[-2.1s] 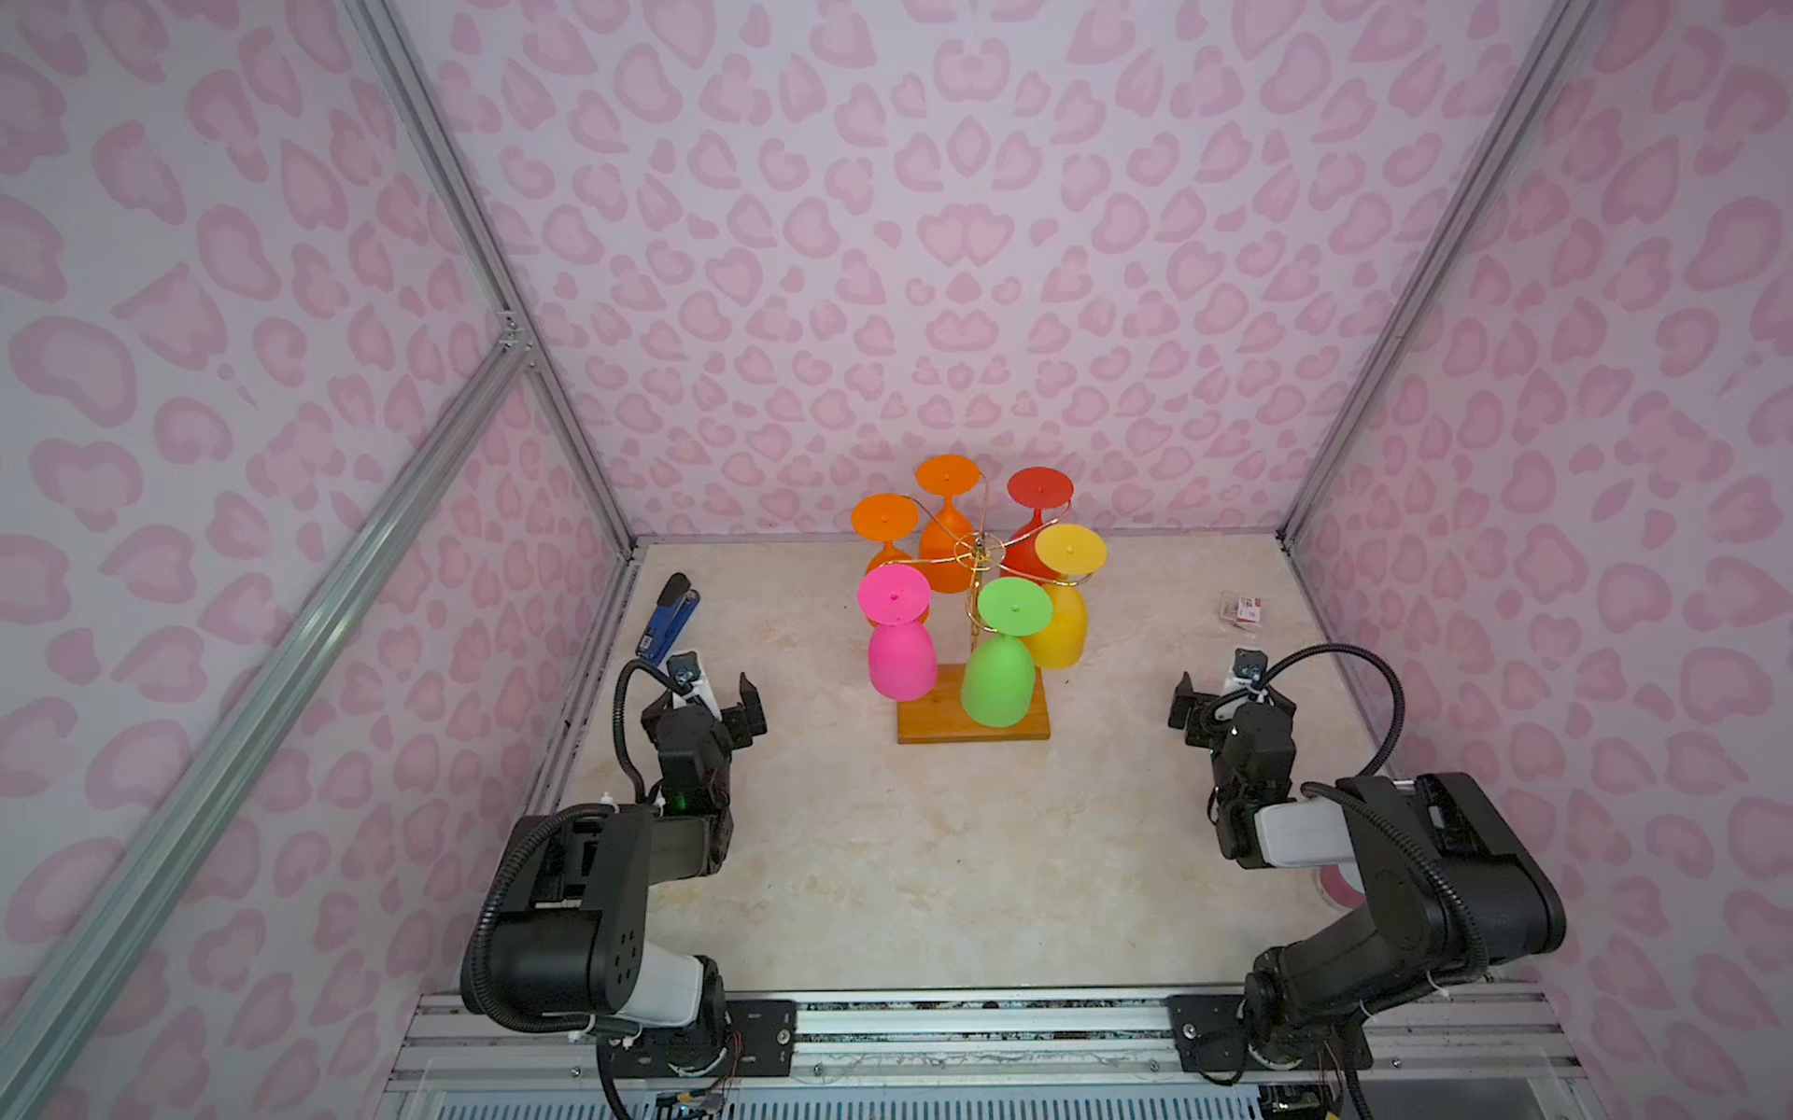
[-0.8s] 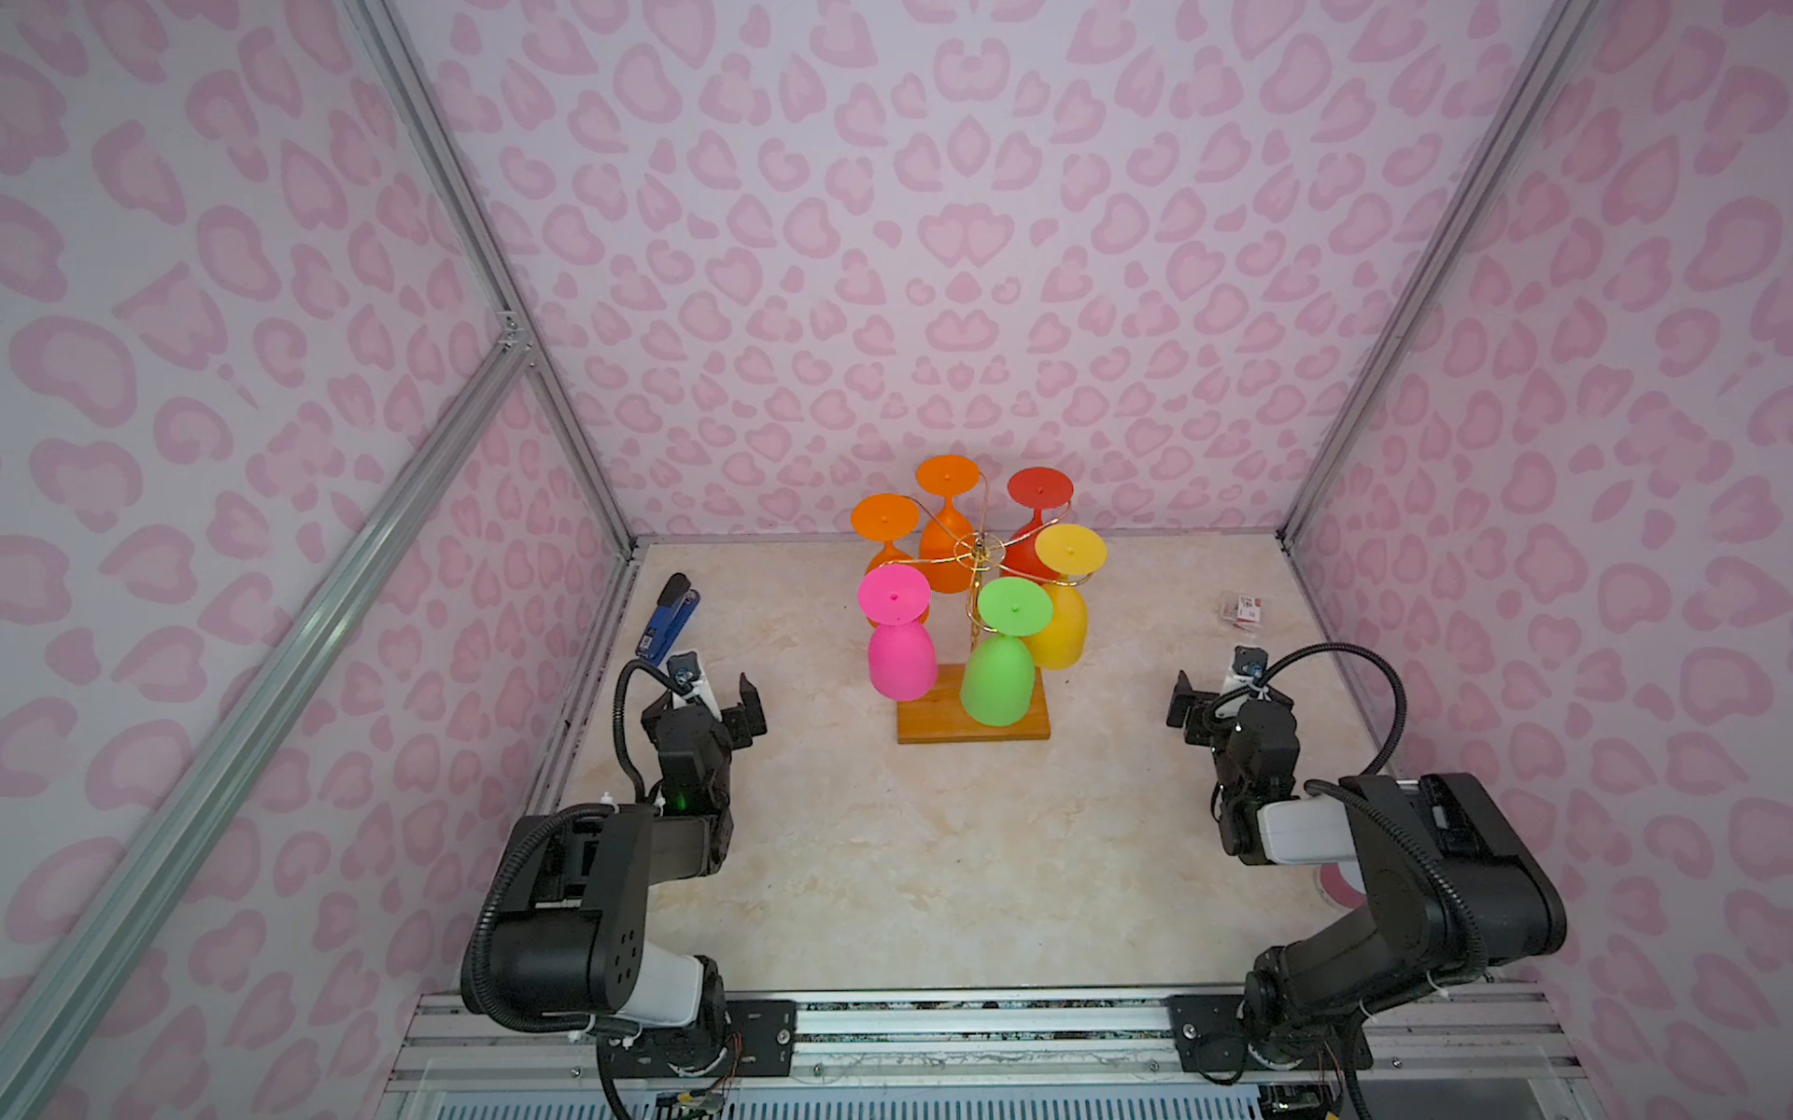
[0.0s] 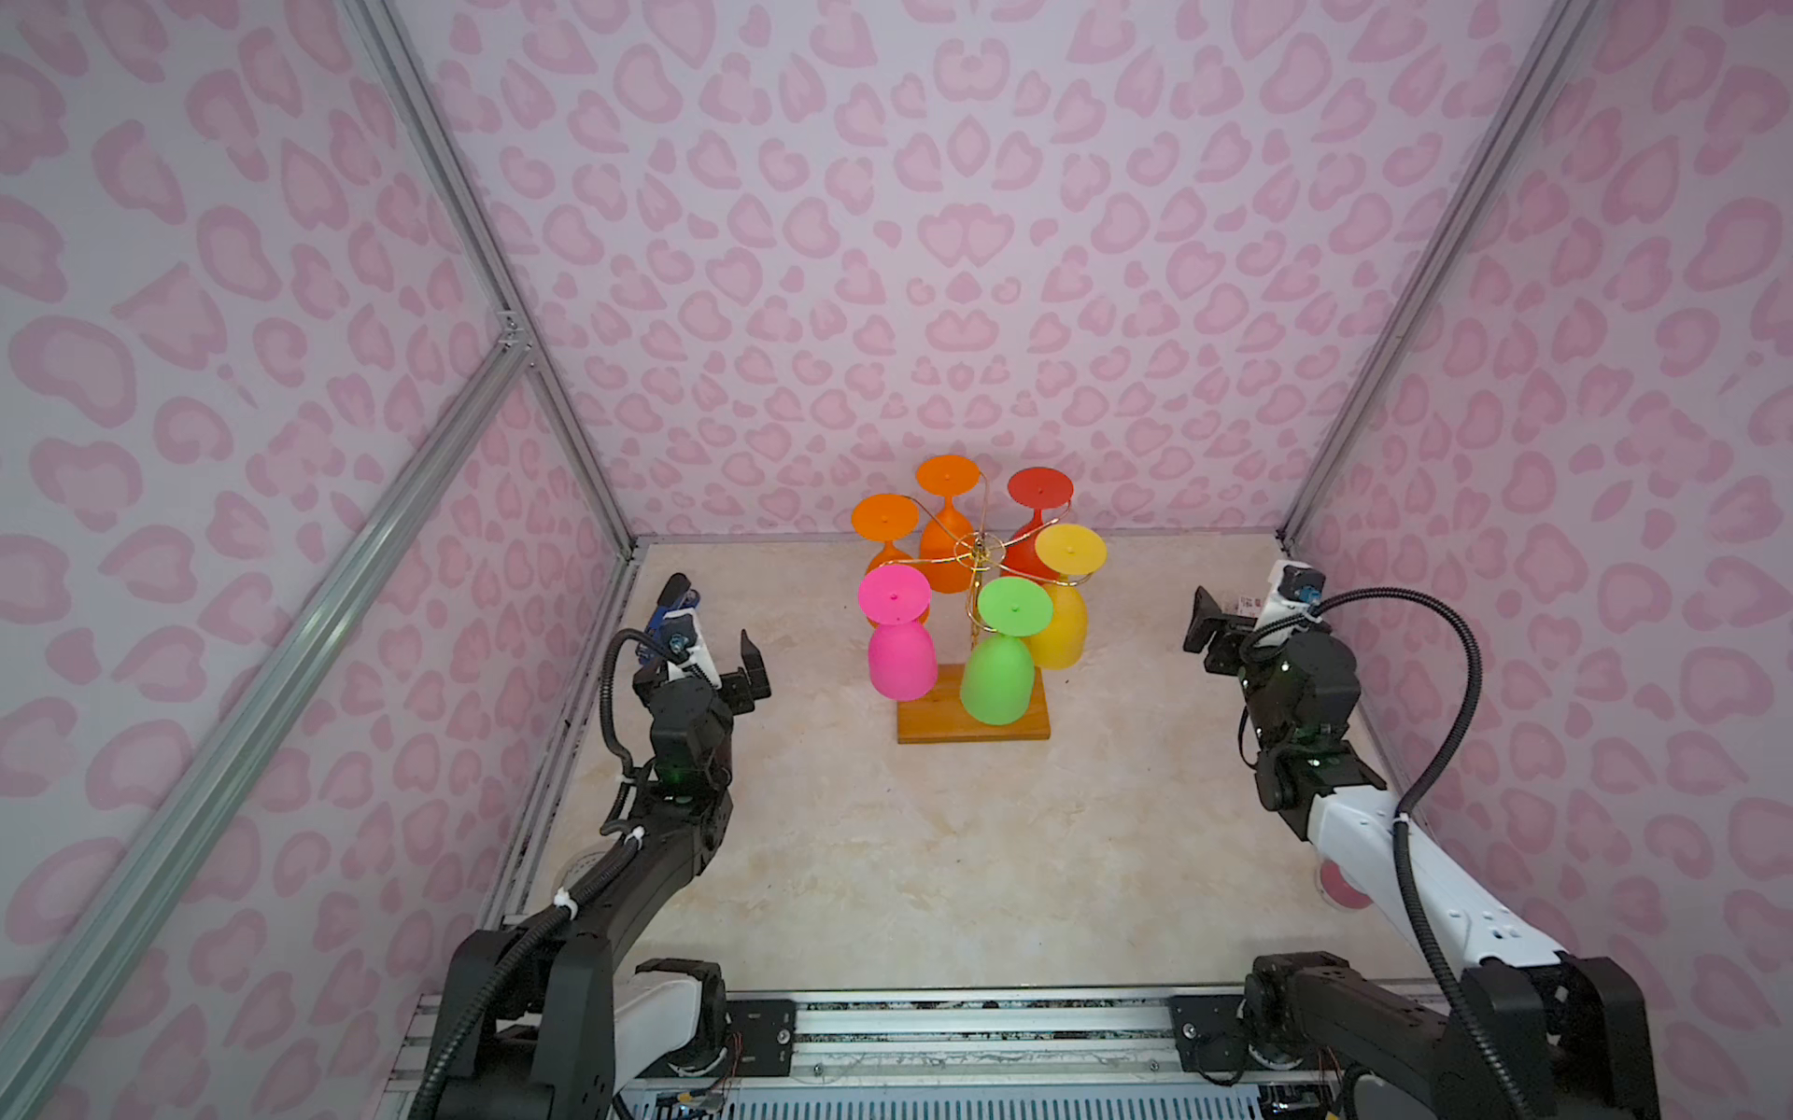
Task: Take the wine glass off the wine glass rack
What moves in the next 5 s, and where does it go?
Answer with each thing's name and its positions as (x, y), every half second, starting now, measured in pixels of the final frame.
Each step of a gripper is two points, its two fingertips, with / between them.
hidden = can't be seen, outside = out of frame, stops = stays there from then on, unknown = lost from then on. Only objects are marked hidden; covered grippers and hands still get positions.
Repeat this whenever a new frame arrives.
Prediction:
robot's left gripper: (668, 648)/(745, 633) (692, 611)/(768, 603) (719, 623)/(789, 621) stops
robot's right gripper: (1202, 589)/(1279, 599) (1198, 460)/(1237, 481) (1101, 446)/(1111, 468) (1068, 467)/(1077, 484) (1060, 471)/(1066, 484) (1055, 471)/(1058, 478) stops

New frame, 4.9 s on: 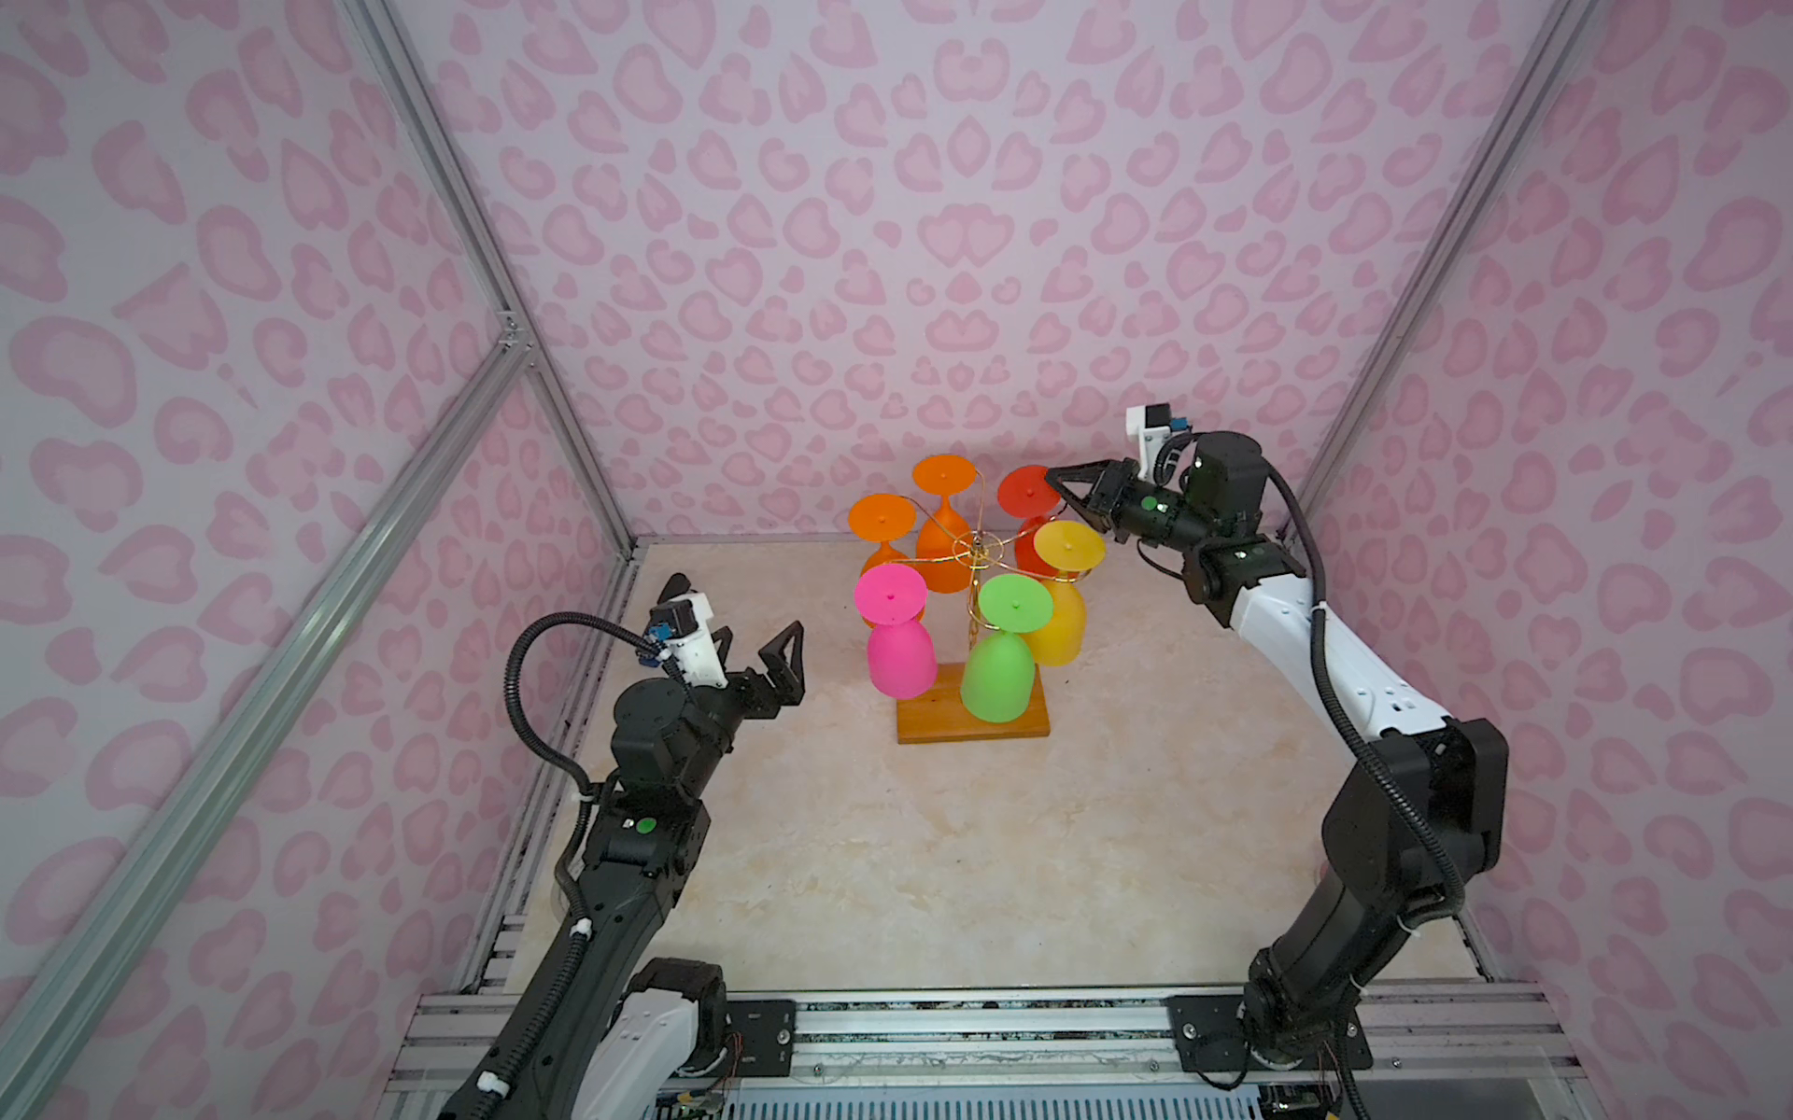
red wine glass: (1037, 532) (1034, 526) (1032, 526) (1047, 519) (1031, 532) (1019, 503) (1062, 455) (1159, 410) (1021, 426) (976, 455) (953, 466)
robot's left gripper: (730, 630)/(797, 626) (730, 630)/(798, 626) (731, 633)/(799, 629) (732, 633)/(799, 629) (732, 633)/(799, 629) (731, 636)/(798, 633) (723, 634)/(791, 630) (719, 572)/(785, 577) (845, 489)/(873, 515) (880, 474)/(886, 504) (904, 485)/(896, 511)
robot's right gripper: (1046, 474)/(1049, 478) (1045, 477)/(1046, 478) (1055, 477)/(1055, 477) (1074, 471)/(1074, 471) (1061, 489)/(1061, 490) (1037, 459)/(1037, 460) (1097, 411)/(1097, 412) (1229, 374)/(1228, 375) (1111, 392)/(1110, 392) (1082, 428)/(1081, 428) (1062, 431)/(1061, 431)

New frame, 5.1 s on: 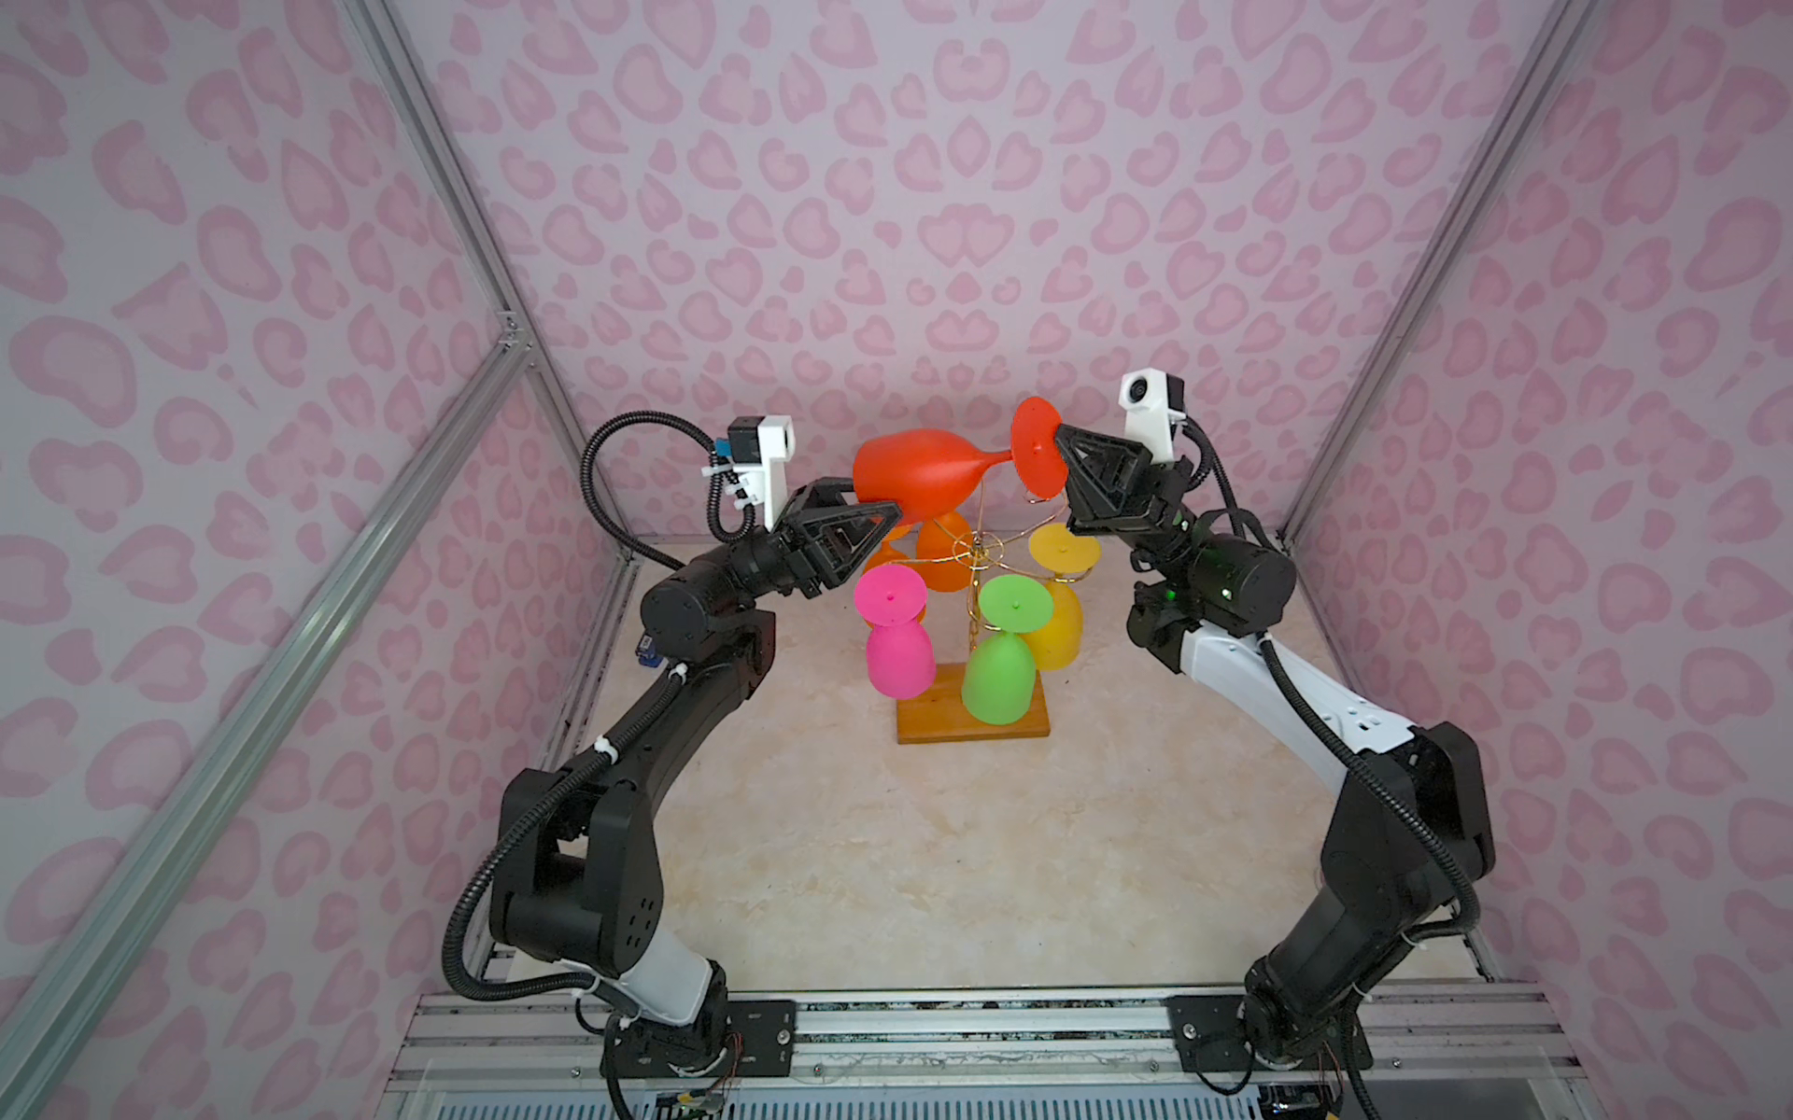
red wine glass: (950, 468) (940, 482) (972, 514) (1018, 601) (1038, 730) (1008, 791) (977, 799) stops
robot's left gripper: (905, 488)/(899, 511) (905, 509)/(904, 511) (924, 543)/(923, 545) (993, 619)/(993, 623) (1019, 778)/(1020, 782) (997, 827)/(998, 830) (988, 832)/(989, 835) (987, 827)/(991, 842) (991, 784)/(1002, 817) (899, 659)/(931, 700) (705, 584)/(786, 597)
robot's right gripper: (1058, 432)/(1057, 432) (1051, 423)/(1049, 423) (1125, 414)/(1098, 422) (1224, 457)/(1246, 466) (1270, 537)/(1299, 557) (1253, 560)/(1282, 582) (1247, 569)/(1276, 591) (1248, 569)/(1277, 591) (1247, 569)/(1275, 590) (1187, 552)/(1211, 569) (1102, 534)/(1122, 548)

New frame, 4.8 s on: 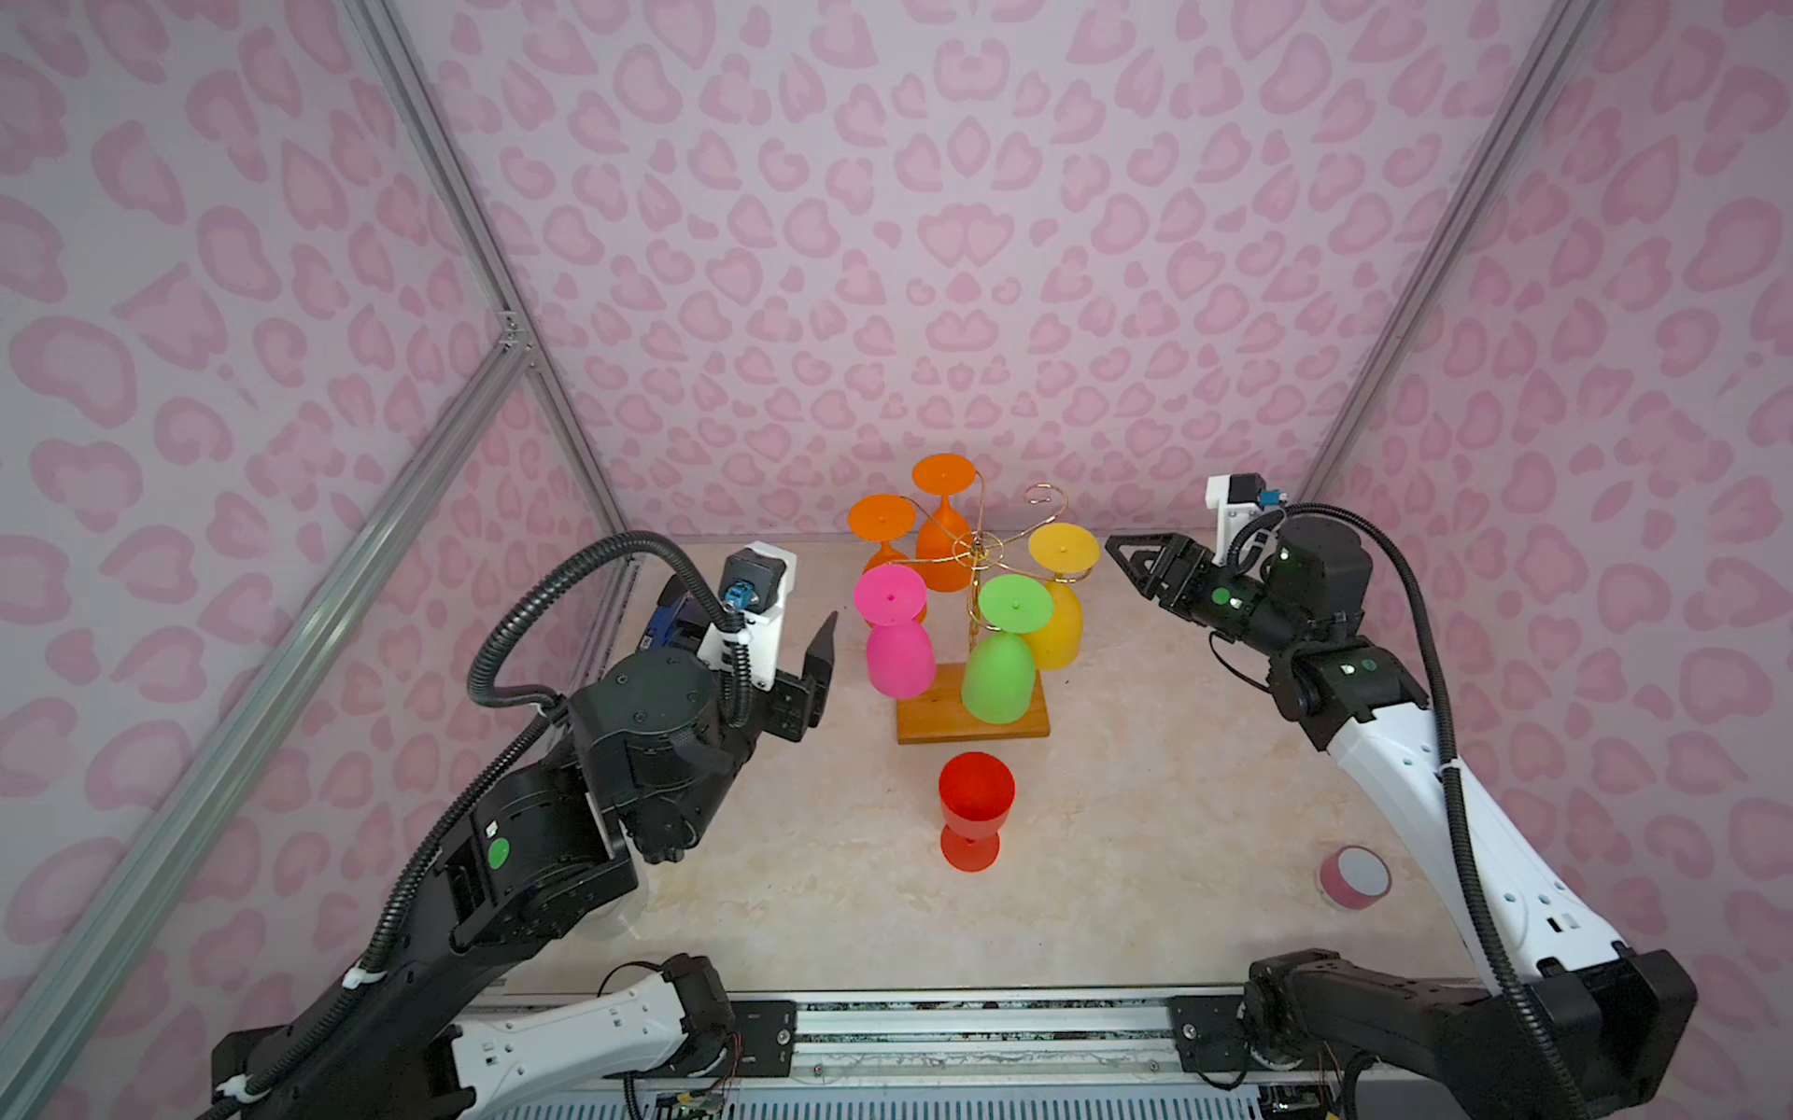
yellow wine glass: (1056, 599) (1056, 599) (1056, 599) (1056, 597) (1061, 590) (1069, 579) (1077, 568) (1074, 576) (1058, 576) (1057, 562) (1086, 542)
robot's left gripper: (758, 586)/(835, 614) (690, 584)/(772, 589) (714, 587)/(792, 592) (721, 587)/(797, 593) (719, 589)/(794, 594) (722, 589)/(795, 595) (735, 585)/(807, 592) stops
robot's right gripper: (1110, 541)/(1131, 555) (1088, 533)/(1106, 547) (1080, 529)/(1095, 541) (1076, 533)/(1085, 540) (1077, 532)/(1080, 534) (1075, 529)/(1075, 530) (1098, 521)/(1098, 521) (1104, 533)/(1105, 534) (1080, 539)/(1080, 540) (1067, 514)/(1067, 515) (1111, 495)/(1111, 496)

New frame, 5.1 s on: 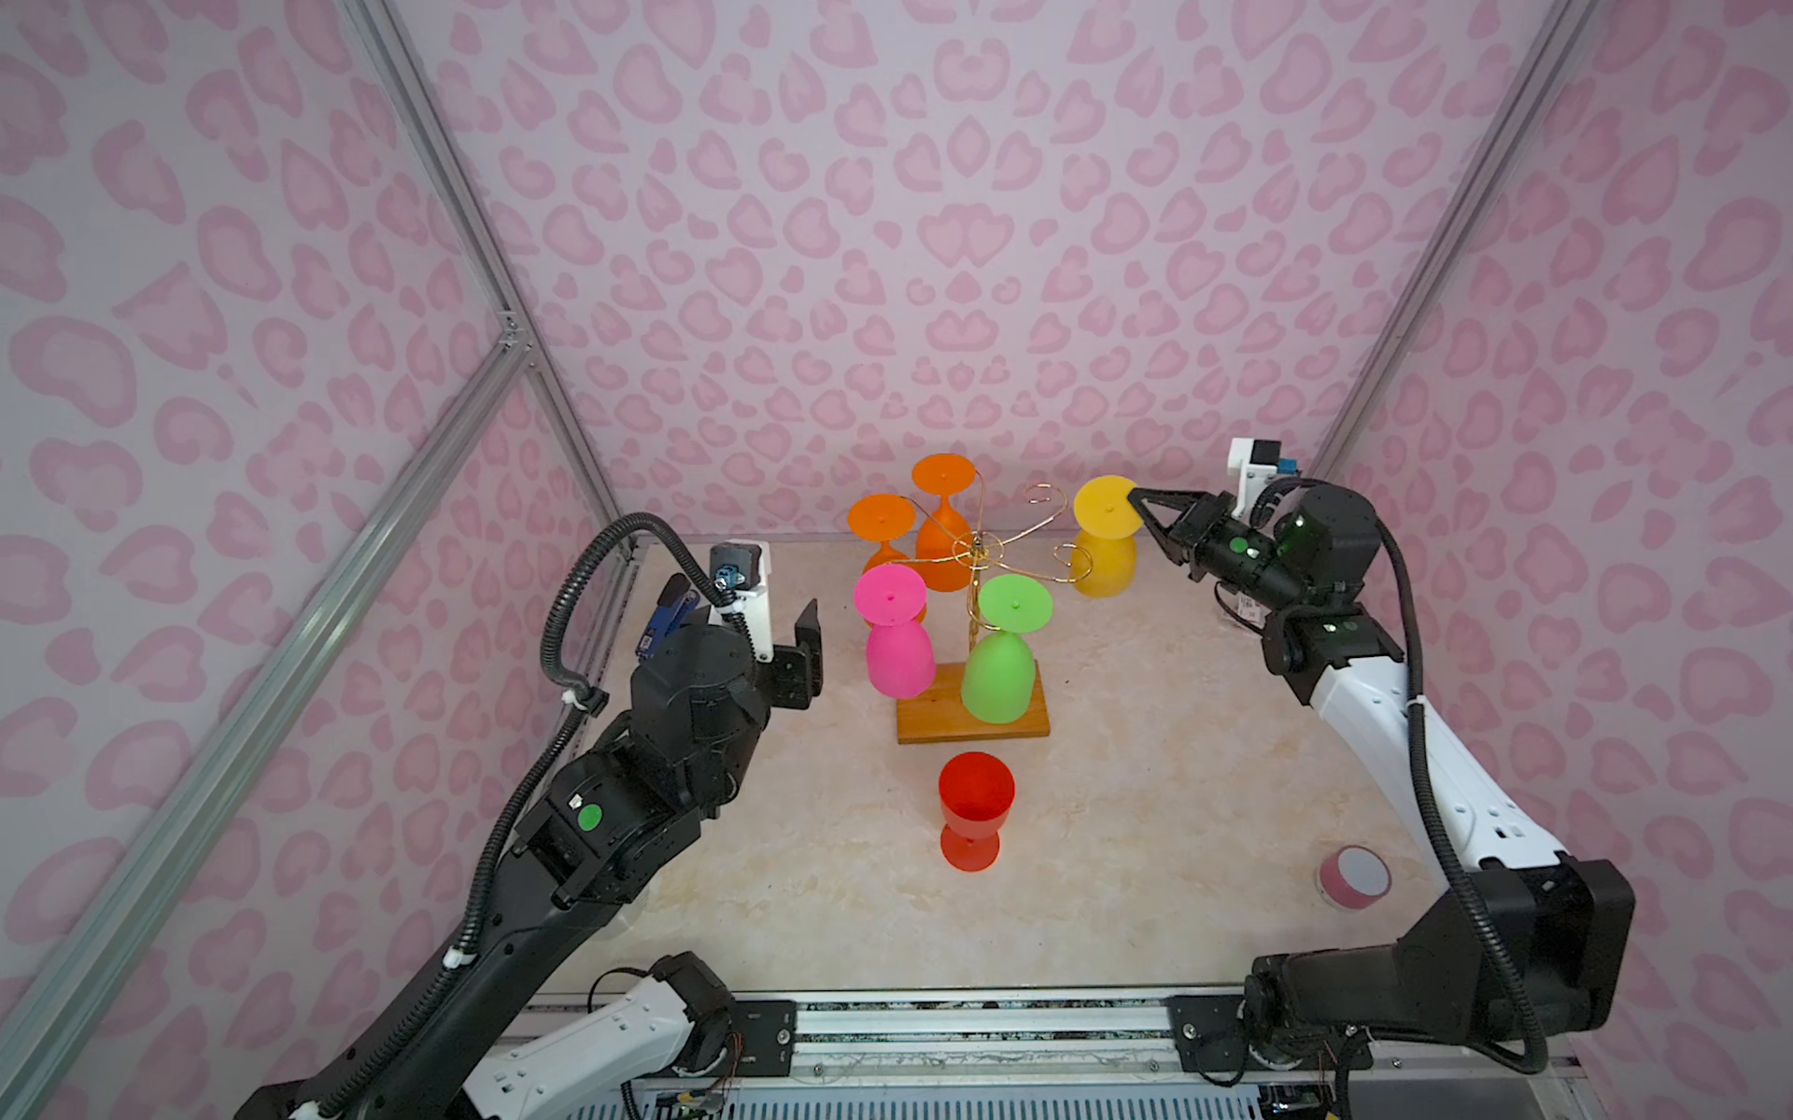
yellow wine glass: (1107, 538) (1225, 461) (1146, 421) (1044, 450) (1008, 464) (989, 474) (1005, 504) (1065, 552) (1118, 714) (1087, 773) (1082, 784)
robot's left gripper: (743, 596)/(813, 603) (838, 573)/(892, 596) (922, 503)/(935, 537) (925, 465)/(915, 485) (926, 471)/(912, 494) (930, 487)/(923, 500) (930, 513)/(929, 515) (1007, 584)/(1007, 587) (1078, 731)/(1079, 735) (1085, 800)/(1086, 804) (1087, 814)/(1087, 818)
robot's right gripper: (1133, 494)/(1133, 494) (1296, 437)/(1296, 437) (1225, 409)/(1224, 409) (1171, 435)/(1169, 435) (1114, 444)/(1113, 444) (1103, 447)/(1101, 447) (1121, 443)/(1093, 447) (1201, 443)/(1200, 449) (1289, 554)/(1309, 575) (1295, 570)/(1314, 592) (1297, 577)/(1314, 598)

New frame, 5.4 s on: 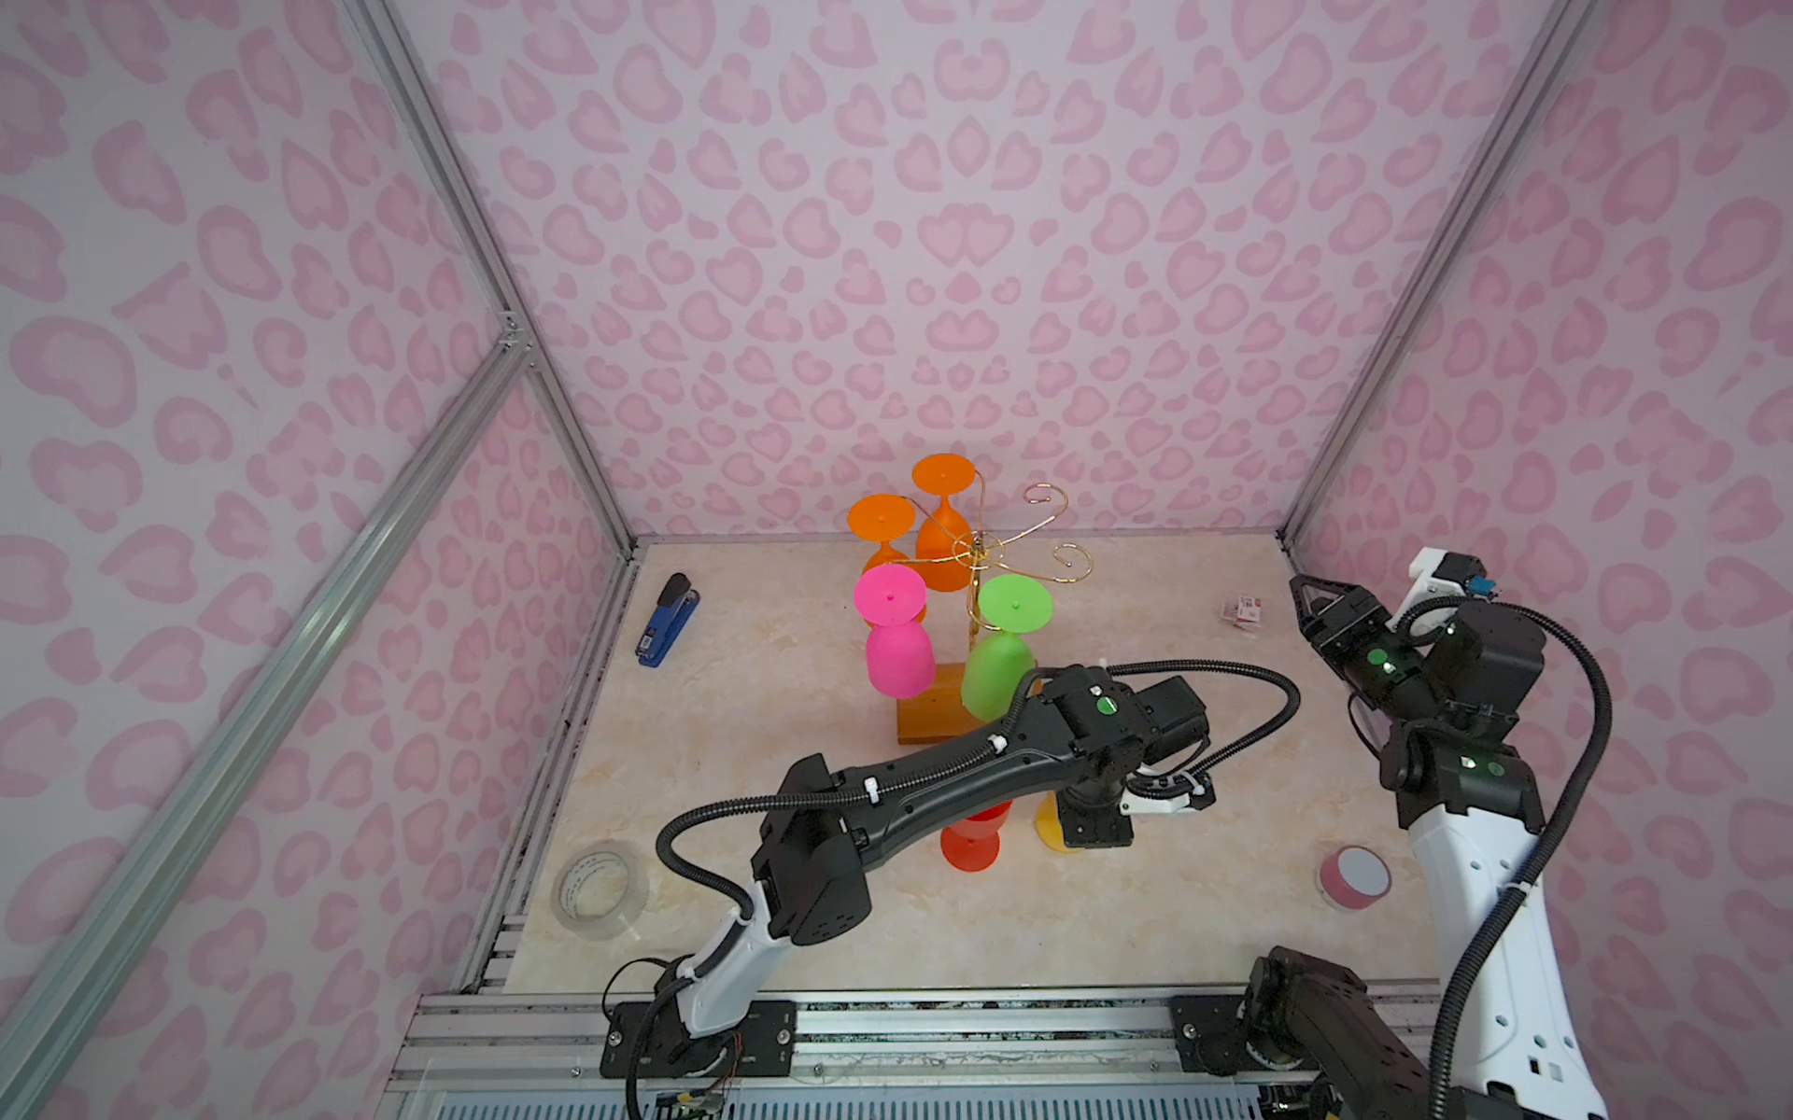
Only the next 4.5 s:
green wine glass: (1003, 652) (1003, 652) (1003, 652) (1003, 652) (1003, 652) (1003, 652) (1003, 651) (1002, 641) (1014, 623) (1011, 616)
robot's left gripper: (1091, 823)/(1091, 826) (1095, 824)/(1097, 838) (1103, 764)/(1112, 817) (1042, 603)/(1083, 661) (754, 557)/(844, 588) (719, 568)/(807, 574) (732, 569)/(815, 573) stops
robot's right gripper: (1296, 578)/(1313, 599) (1293, 581)/(1308, 601) (1293, 577)/(1308, 597) (1199, 559)/(1215, 571) (1073, 588)/(1090, 596) (1042, 589)/(1059, 598) (1029, 586)/(1039, 592) (1028, 584)/(1029, 585) (1033, 572)/(1034, 572) (1036, 565)/(1036, 566)

